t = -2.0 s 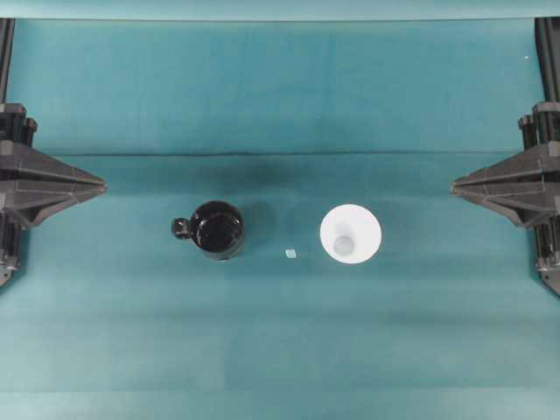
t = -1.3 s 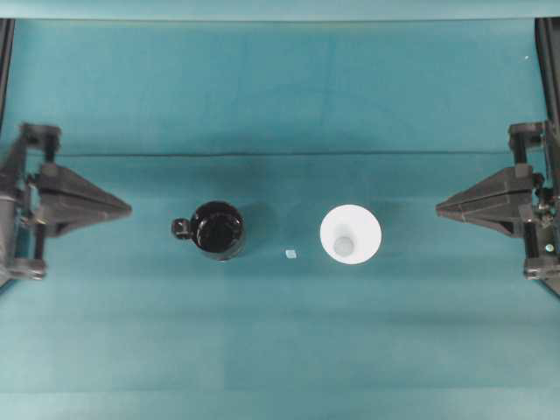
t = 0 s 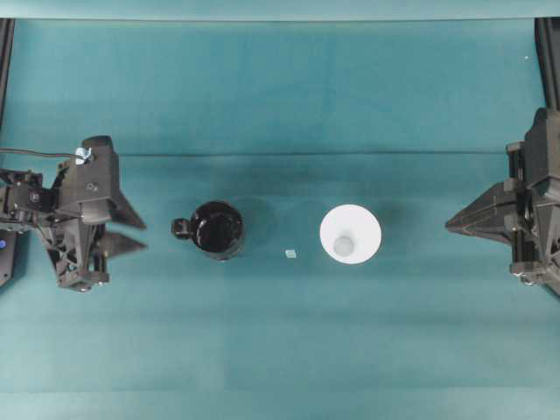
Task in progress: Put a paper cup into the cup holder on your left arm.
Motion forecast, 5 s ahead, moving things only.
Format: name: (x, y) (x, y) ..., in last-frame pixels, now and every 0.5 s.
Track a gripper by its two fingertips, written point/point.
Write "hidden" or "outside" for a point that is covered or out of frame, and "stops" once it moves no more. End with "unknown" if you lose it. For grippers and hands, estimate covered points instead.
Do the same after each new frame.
black cup holder with handle: (214, 230) (214, 230) (214, 230) (217, 230) (219, 231) (240, 233) (270, 234) (285, 231) (289, 230) (291, 231) (286, 233)
robot's left gripper: (148, 220)/(149, 249) (154, 205)/(157, 255) (177, 203)/(181, 252) (183, 206)/(187, 253) (185, 219)/(186, 237) (209, 215)/(210, 234) (251, 210)/(252, 229) (264, 210)/(265, 229) (268, 209)/(269, 228) (269, 211)/(270, 230) (253, 224)/(254, 242)

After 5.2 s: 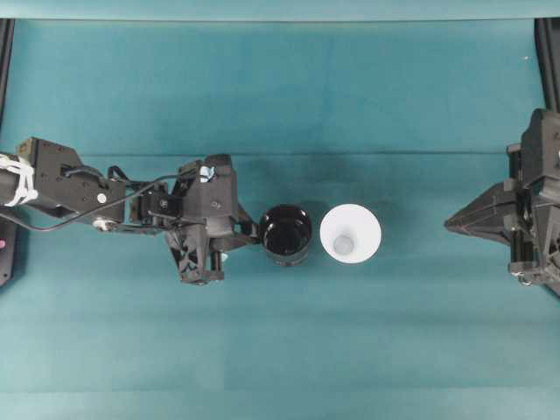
white paper cup: (350, 234) (350, 234) (350, 234) (350, 234) (350, 234) (350, 234) (352, 235) (357, 237) (357, 236) (336, 219) (307, 217)
robot's left gripper: (254, 224)/(255, 242) (256, 207)/(258, 256) (243, 206)/(245, 255) (222, 203)/(223, 254) (221, 206)/(221, 257) stops
robot's right gripper: (453, 227)/(453, 227) (453, 228)/(453, 228) (444, 230)/(445, 223) (393, 234)/(406, 182) (346, 234)/(361, 184) (340, 234)/(355, 188) (345, 230)/(360, 187) (353, 216)/(354, 214) (371, 217)/(372, 217) (349, 197)/(349, 197) (316, 193)/(317, 193)

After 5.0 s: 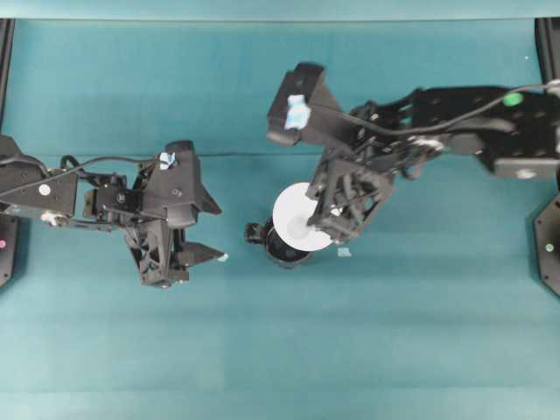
white paper cup: (306, 217) (302, 223) (297, 229) (293, 234) stops
robot's right gripper: (316, 193)/(316, 193) (301, 207)/(301, 207) (300, 210)/(300, 210) (300, 214)/(302, 209) (291, 231)/(309, 185) (291, 229)/(310, 182) (299, 229)/(317, 181) (308, 242)/(322, 191) (351, 243)/(362, 191) (370, 250)/(379, 197) (373, 250)/(381, 198)

